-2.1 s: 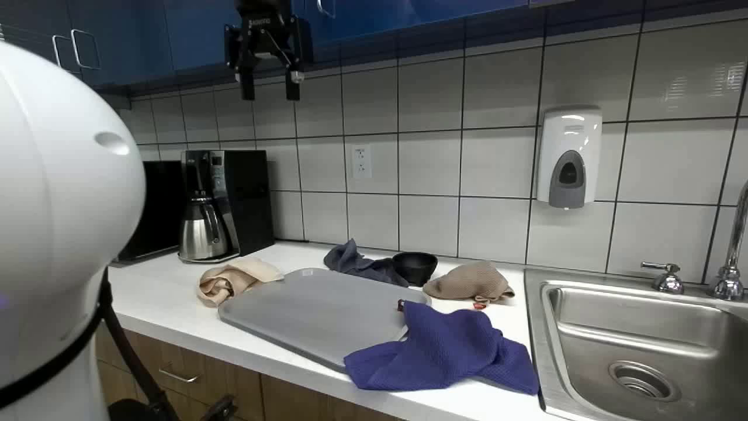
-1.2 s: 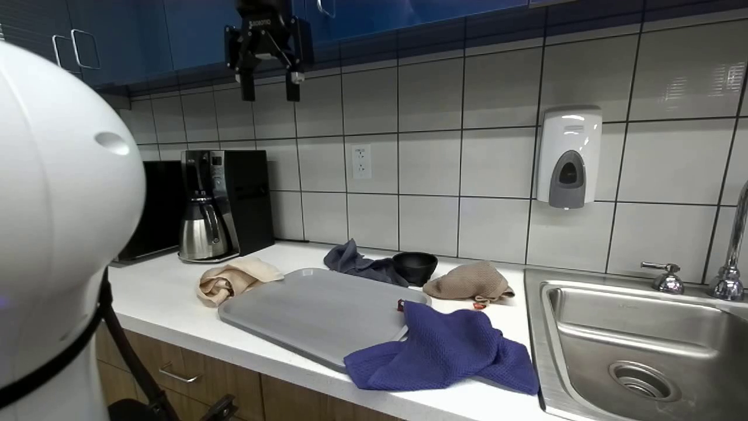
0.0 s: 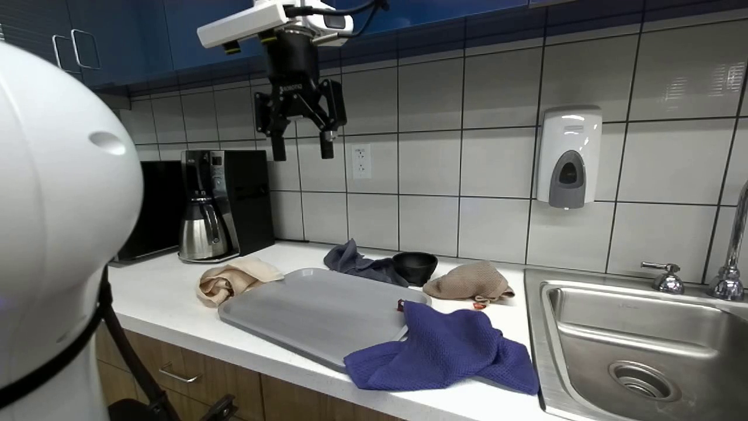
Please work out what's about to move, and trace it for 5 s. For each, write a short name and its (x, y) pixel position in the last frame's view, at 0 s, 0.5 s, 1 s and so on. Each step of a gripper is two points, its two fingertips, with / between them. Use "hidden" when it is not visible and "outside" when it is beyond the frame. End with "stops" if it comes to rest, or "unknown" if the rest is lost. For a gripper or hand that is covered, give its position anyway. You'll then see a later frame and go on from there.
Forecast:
gripper: (329, 159)/(283, 161) (362, 190)/(314, 192) (374, 203)/(326, 204) (374, 203)/(326, 204) (373, 210)/(325, 210) (393, 237)/(341, 237) (426, 265)/(370, 265) (456, 284)/(401, 286) (482, 303)/(429, 307) (499, 320)/(447, 325) (504, 337)/(453, 341)

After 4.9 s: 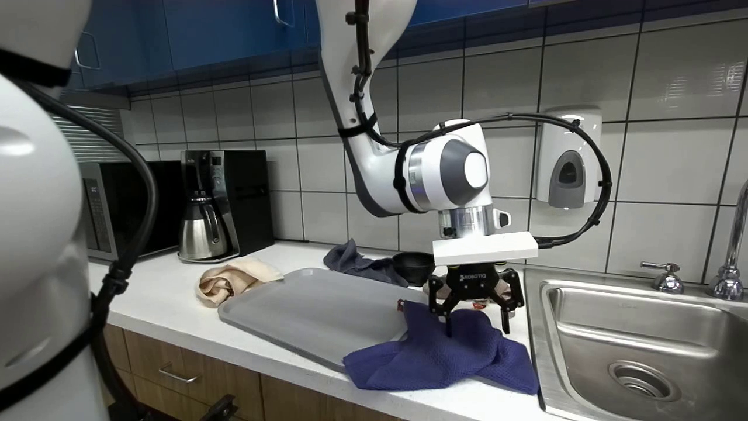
blue towel: (444, 351) (443, 353) (448, 354) (455, 352) (462, 344) (481, 327) (469, 295) (435, 264) (407, 253) (389, 246) (382, 244)
gripper: (504, 332)/(452, 337) (501, 345)/(451, 349) (494, 347)/(463, 350) (482, 341)/(480, 341) (483, 321)/(481, 321) (486, 288)/(484, 288) (469, 251)/(467, 252) (432, 223)/(430, 224) (402, 208)/(400, 208) (383, 200)/(382, 200) (374, 198)/(372, 198)

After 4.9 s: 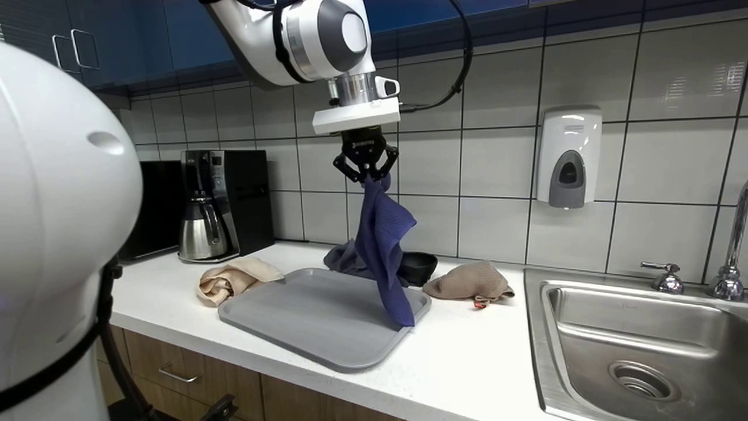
blue towel: (383, 242) (372, 253) (360, 266) (354, 283) (351, 300) (350, 312) (352, 319) stops
gripper: (376, 198)/(374, 198) (364, 208)/(363, 208) (353, 225)/(352, 226) (347, 244)/(345, 245) (346, 265)/(344, 265) (346, 285)/(345, 285) (352, 299)/(351, 299) (360, 306)/(355, 305) (376, 278)/(348, 276) (387, 252)/(346, 251) (389, 252)/(348, 251)

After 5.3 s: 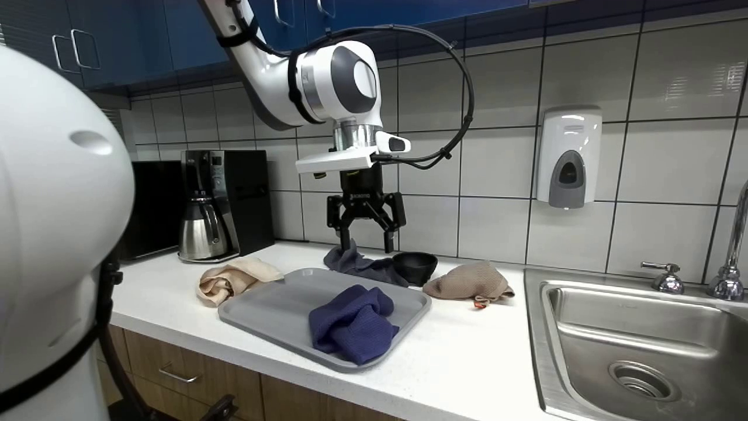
gripper: (389, 252)/(348, 251) (408, 250)/(368, 248) (435, 251)/(398, 247) (456, 255)/(424, 248) (470, 261)/(444, 251) (474, 269)/(453, 257) (478, 280)/(459, 267) (482, 286)/(464, 272) (482, 292)/(465, 278) (482, 295)/(465, 282) (479, 294)/(472, 288)

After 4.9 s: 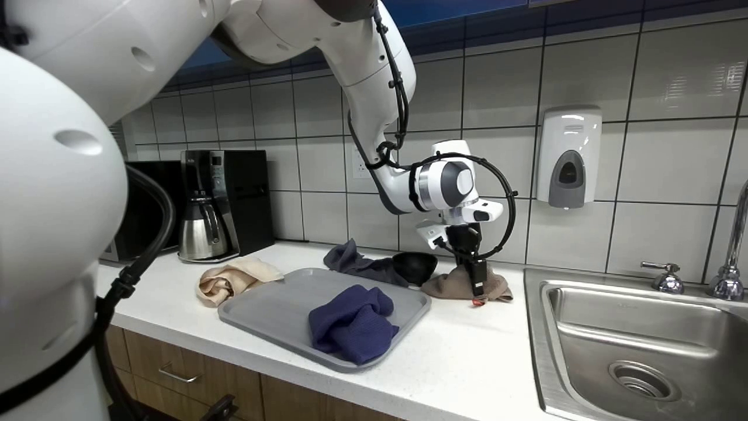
brown towel with red tag: (467, 285) (469, 284) (475, 283) (477, 277) (477, 268) (474, 258) (465, 249) (444, 241) (420, 240) (393, 244) (377, 255)
gripper: (479, 295)/(470, 287) (479, 292)/(476, 290) (485, 291)/(483, 289) (487, 277)/(484, 275) (487, 259)/(484, 257) (483, 247)/(480, 246) (474, 239)/(471, 237) (452, 230)/(448, 228) (428, 225)/(424, 224) (401, 230)/(397, 229) (384, 242)/(379, 241)

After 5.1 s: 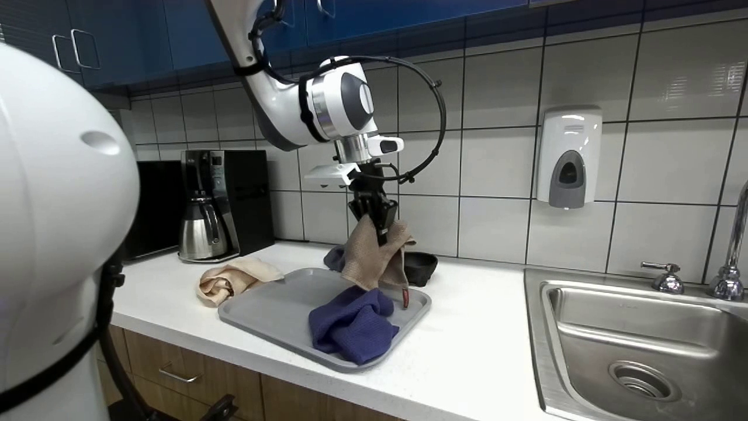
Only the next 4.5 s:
brown towel with red tag: (375, 256) (375, 268) (375, 279) (374, 291) stops
gripper: (383, 244)/(379, 243) (381, 260)/(377, 259) (381, 278)/(376, 277) (383, 296)/(378, 295) (388, 309)/(378, 309) (397, 295)/(371, 296) (400, 271)/(371, 272) (399, 251)/(370, 253) (396, 245)/(367, 248) (396, 245)/(367, 248)

